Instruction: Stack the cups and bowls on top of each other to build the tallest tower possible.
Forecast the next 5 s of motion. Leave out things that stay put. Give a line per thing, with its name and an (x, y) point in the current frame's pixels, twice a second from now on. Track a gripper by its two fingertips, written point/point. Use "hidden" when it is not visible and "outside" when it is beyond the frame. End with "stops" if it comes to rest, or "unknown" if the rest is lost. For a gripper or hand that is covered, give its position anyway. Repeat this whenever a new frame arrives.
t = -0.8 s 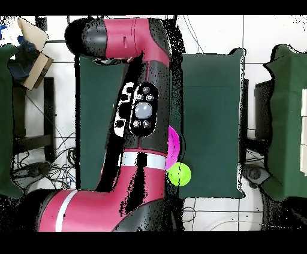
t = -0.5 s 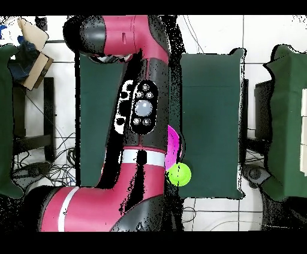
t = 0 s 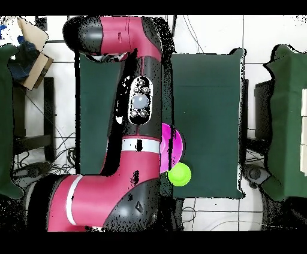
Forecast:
gripper: (117, 45)/(125, 53) (109, 56)/(117, 63) (104, 61)/(112, 68) (101, 62)/(108, 69) (101, 66)/(108, 73) (102, 73)/(109, 79) (103, 76)/(110, 82) (105, 85)/(112, 91) (109, 90)/(116, 96) (111, 90)/(118, 96) (114, 95)/(121, 101)

